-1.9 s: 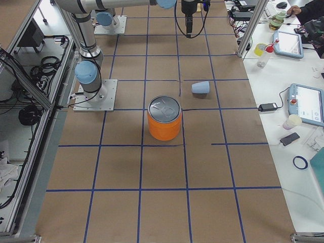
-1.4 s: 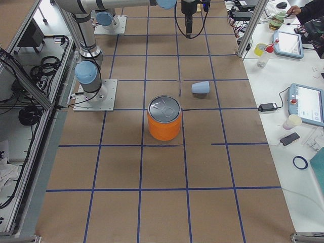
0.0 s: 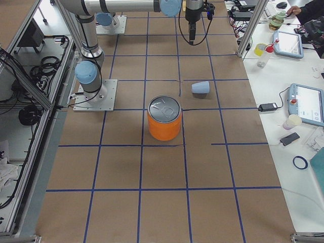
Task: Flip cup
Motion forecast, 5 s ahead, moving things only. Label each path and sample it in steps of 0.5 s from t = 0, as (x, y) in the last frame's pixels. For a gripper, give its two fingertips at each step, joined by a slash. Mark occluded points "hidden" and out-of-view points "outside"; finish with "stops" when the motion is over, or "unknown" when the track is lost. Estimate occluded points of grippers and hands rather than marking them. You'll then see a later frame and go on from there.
light blue cup: (200, 88) (200, 88) (200, 88) (200, 88) (201, 87) (203, 83) (198, 65) (193, 48) (188, 44) (185, 46) (183, 47)
robot's right gripper: (191, 33)/(191, 43) (200, 55)/(200, 66) (201, 74)/(202, 84) (201, 84)/(203, 94) (202, 85)/(203, 94) (203, 80)/(205, 89) (199, 62)/(206, 68) (189, 47)/(199, 47) (182, 45)/(192, 42) (180, 48)/(189, 45) (178, 48)/(189, 45)

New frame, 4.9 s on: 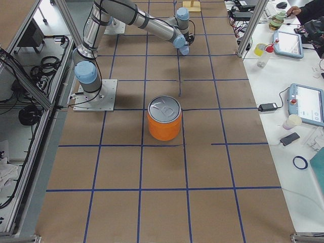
robot's left gripper: outside outside outside outside/(173, 2) (176, 10)/(178, 13) (178, 23)/(180, 23) (177, 31)/(179, 30) (178, 37)/(180, 35) (181, 40)/(183, 38) (181, 41)/(185, 39) (181, 42)/(185, 41)
robot's right gripper: (178, 49)/(188, 46) (179, 44)/(190, 40) (179, 37)/(192, 36) (181, 32)/(194, 34) (177, 30)/(187, 35) (172, 27)/(175, 36) (172, 26)/(173, 35) (176, 28)/(176, 37) (178, 31)/(177, 41) stops

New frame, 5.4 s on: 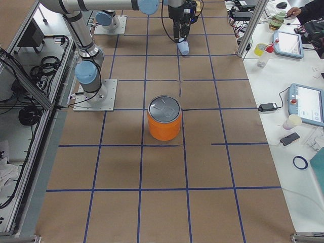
light blue cup: (183, 47) (185, 46) (185, 44) (184, 42) (185, 42) (185, 42) (184, 42) (184, 42) (184, 42) (185, 42) (185, 38)
robot's left gripper: (183, 43)/(185, 42) (186, 41)/(186, 41) (189, 36)/(190, 36) (189, 35)/(190, 35) (187, 31)/(191, 31) (185, 33)/(189, 33) (184, 36)/(188, 34) (184, 37)/(187, 36) (184, 38)/(187, 37) (185, 39)/(187, 38) (186, 37)/(186, 37)

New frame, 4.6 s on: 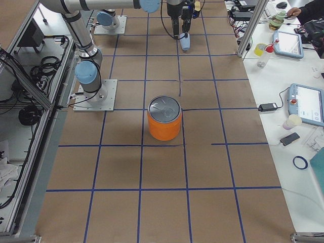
light blue cup: (185, 42) (185, 38) (186, 33) (188, 22) (191, 18) (194, 17) (194, 19) stops
robot's left gripper: (185, 39)/(186, 38) (186, 36)/(187, 36) (187, 31)/(187, 31) (188, 22)/(188, 23) (191, 17)/(191, 18) (193, 18)/(193, 19) (192, 20)/(192, 22) (191, 10)/(191, 15) outside outside outside

